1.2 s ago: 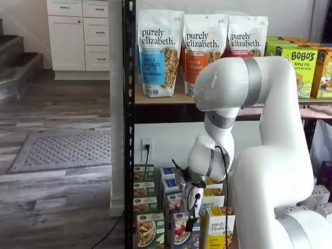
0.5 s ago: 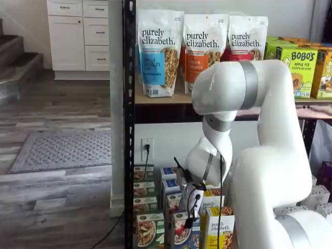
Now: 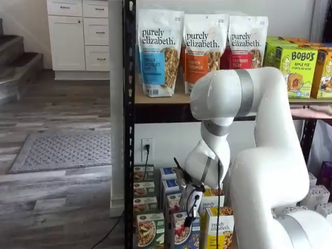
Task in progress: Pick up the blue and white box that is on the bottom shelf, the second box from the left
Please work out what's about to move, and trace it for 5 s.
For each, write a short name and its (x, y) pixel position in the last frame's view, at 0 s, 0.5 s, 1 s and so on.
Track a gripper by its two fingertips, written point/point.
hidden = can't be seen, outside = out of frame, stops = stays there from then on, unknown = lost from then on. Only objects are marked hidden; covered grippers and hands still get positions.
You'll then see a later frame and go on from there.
blue and white cereal box: (186, 236) (186, 236) (186, 236) (186, 236) (186, 236) (186, 236) (186, 236) (187, 237) (188, 238) (190, 240) (192, 238)
robot gripper: (186, 226)/(192, 219) (187, 226)/(192, 219) (187, 228)/(192, 221) (187, 231)/(192, 223) (187, 233)/(191, 225) (186, 233)/(191, 225) (186, 233)/(190, 226) (186, 233)/(190, 226) (188, 235)/(192, 228) (190, 236)/(195, 229) (192, 232)/(197, 226)

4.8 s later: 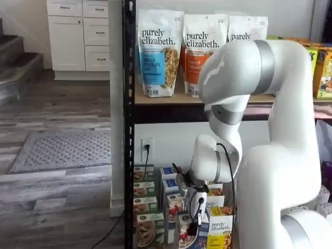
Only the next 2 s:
blue and white cereal box: (191, 240) (193, 235) (195, 228) (199, 219) (203, 211)
robot gripper: (191, 235)/(196, 228) (193, 229)/(197, 222) (196, 219)/(200, 213) (200, 208)/(205, 202) (204, 199)/(209, 193)

